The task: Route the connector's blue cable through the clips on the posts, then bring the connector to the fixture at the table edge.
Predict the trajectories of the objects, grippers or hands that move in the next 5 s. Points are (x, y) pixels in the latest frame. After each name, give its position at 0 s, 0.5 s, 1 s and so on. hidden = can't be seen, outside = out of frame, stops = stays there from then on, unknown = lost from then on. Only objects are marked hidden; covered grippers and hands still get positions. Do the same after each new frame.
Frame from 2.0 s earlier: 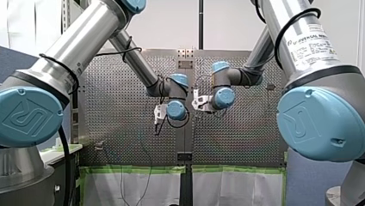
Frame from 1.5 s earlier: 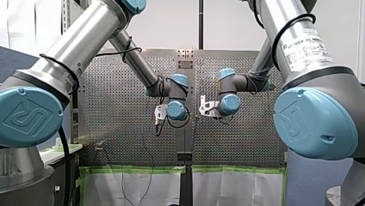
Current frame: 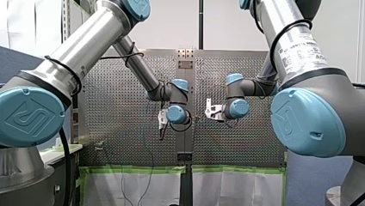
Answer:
robot's right gripper: (219, 116) (219, 116) (221, 116) (223, 115) (224, 115) (225, 114) stops

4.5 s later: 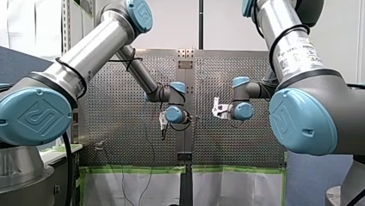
blue cable with connector: (150, 145) (150, 145) (152, 145) (153, 144) (155, 143) stops

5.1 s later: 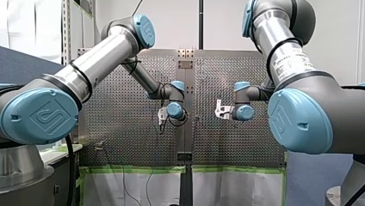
blue cable with connector: (157, 141) (157, 140) (158, 140) (158, 140) (157, 140) (157, 140) (154, 140) (151, 141) stops
robot's left gripper: (182, 116) (182, 116) (183, 118) (183, 112) (182, 111) (180, 120) (185, 117) (188, 116) (198, 115) (193, 115) (188, 120)

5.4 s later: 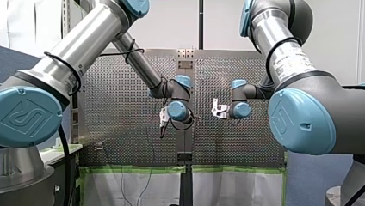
blue cable with connector: (149, 140) (151, 140) (150, 140) (151, 139) (152, 138) (151, 137) (149, 136) (149, 135) (150, 134) (153, 131) (155, 128)
robot's left gripper: (189, 118) (189, 118) (189, 120) (186, 115) (180, 112) (177, 105) (174, 98) (166, 92) (161, 93) stops
robot's right gripper: (223, 114) (223, 114) (223, 114) (223, 114) (223, 114) (222, 114) (222, 114) (222, 114) (225, 113) (234, 100) (247, 94)

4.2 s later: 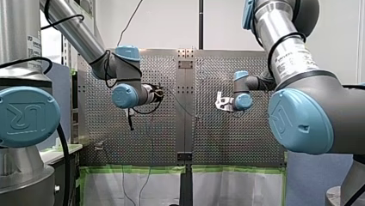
blue cable with connector: (151, 133) (154, 130) (154, 126) (154, 123) stops
robot's right gripper: (229, 108) (239, 97) (253, 89) (268, 75) (279, 75) (282, 80) (275, 80) (270, 84) (268, 85) (276, 84) (276, 87)

